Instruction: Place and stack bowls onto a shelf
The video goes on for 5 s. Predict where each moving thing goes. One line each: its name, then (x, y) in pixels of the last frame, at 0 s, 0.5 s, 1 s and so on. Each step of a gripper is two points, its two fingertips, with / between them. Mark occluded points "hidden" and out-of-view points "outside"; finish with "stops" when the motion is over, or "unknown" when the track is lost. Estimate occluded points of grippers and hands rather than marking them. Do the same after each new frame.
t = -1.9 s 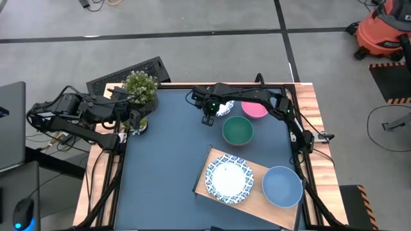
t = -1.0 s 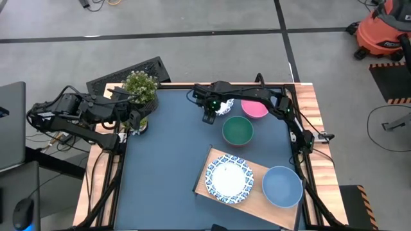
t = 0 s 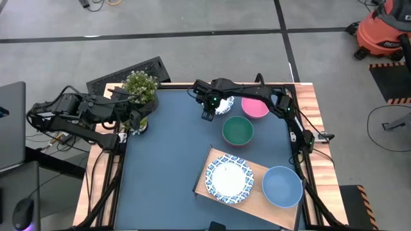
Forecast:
blue-patterned white paper plate: (216, 99) (216, 99) (216, 99) (216, 99) (216, 99) (216, 99) (216, 99) (215, 100) (215, 100) (221, 142) (226, 176)
robot's right gripper: (208, 112)/(209, 108) (207, 112)/(209, 108) (207, 111)/(209, 107) (207, 112)/(209, 107) (210, 116)/(212, 111) (210, 114)/(212, 110) (211, 113)/(211, 112) (207, 106)/(207, 106) (220, 112)/(220, 112) (248, 168)/(247, 168) (243, 193)/(243, 193)

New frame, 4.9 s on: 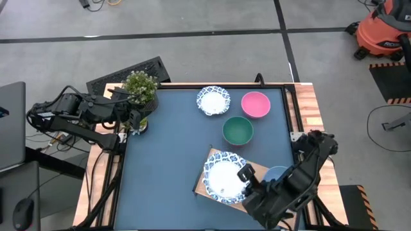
robot's right gripper: (243, 192)/(243, 192) (244, 194)/(244, 193) (245, 190)/(244, 188) (248, 195)/(245, 190) (242, 189)/(237, 178) (209, 120)/(211, 110) (198, 114)/(201, 107) (201, 119)/(204, 112) (199, 112)/(202, 107) (204, 113)/(207, 108) (209, 111)/(210, 111)

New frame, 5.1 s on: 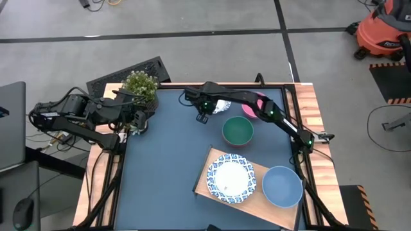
blue-patterned white paper plate: (214, 99) (211, 108) (218, 143) (225, 174) (227, 168) (232, 165) (234, 167) (234, 170) (234, 172) (233, 175) (232, 176)
robot's right gripper: (209, 112)/(209, 111) (213, 115)/(213, 115) (249, 176)/(249, 176) (242, 190)/(242, 190) (241, 187)/(241, 186) (251, 179)/(251, 179) (250, 181)/(249, 177) (254, 188)/(250, 178) (247, 169)/(246, 160) (237, 147)/(237, 145) (237, 147)/(238, 145)

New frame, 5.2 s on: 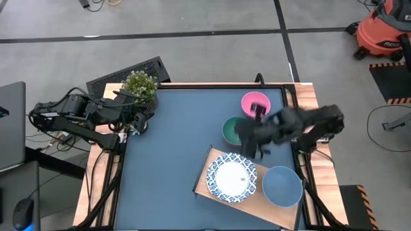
green bowl: (238, 130) (238, 130) (238, 130) (238, 130) (237, 130) (237, 131) (238, 130) (240, 130) (242, 126) (244, 123) (241, 117)
red bowl: (238, 132) (238, 132) (238, 132) (238, 132) (237, 132) (237, 133) (238, 132) (239, 132) (241, 129) (243, 126) (240, 121)
robot's right gripper: (238, 130)/(239, 128) (256, 125)/(257, 118) (246, 139)/(245, 132) (250, 141)/(247, 135) (249, 141)/(246, 135) (246, 139)/(243, 133) (248, 144)/(245, 138) (248, 144)/(247, 141) (248, 142)/(247, 140) (247, 139)/(247, 138) (243, 133)/(242, 132)

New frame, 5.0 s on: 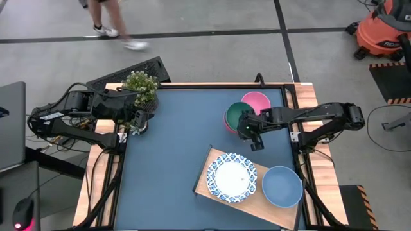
green bowl: (241, 117) (241, 120) (240, 117) (245, 114) (264, 116) (273, 143) (282, 171) (284, 184) stops
red bowl: (240, 121) (239, 128) (237, 128) (239, 139) stops
robot's right gripper: (243, 133)/(242, 132) (243, 136)/(242, 134) (240, 133)/(240, 132) (244, 130)/(244, 129) (266, 134)/(266, 133) (293, 174)/(292, 173) (292, 197)/(292, 196) (292, 203)/(292, 202) (293, 202)/(291, 195) (291, 198)/(291, 198) (285, 203)/(285, 203)

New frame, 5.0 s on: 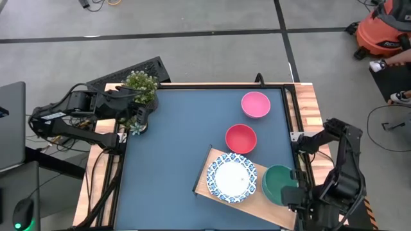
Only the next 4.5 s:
robot's right gripper: (285, 203)/(285, 203) (268, 187)/(268, 187) (268, 186)/(268, 186) (268, 187)/(268, 187) (268, 188)/(268, 188) (268, 192)/(268, 192) (266, 197)/(266, 196) (250, 149)/(251, 147) (257, 116)/(262, 109) (254, 129)/(259, 125)

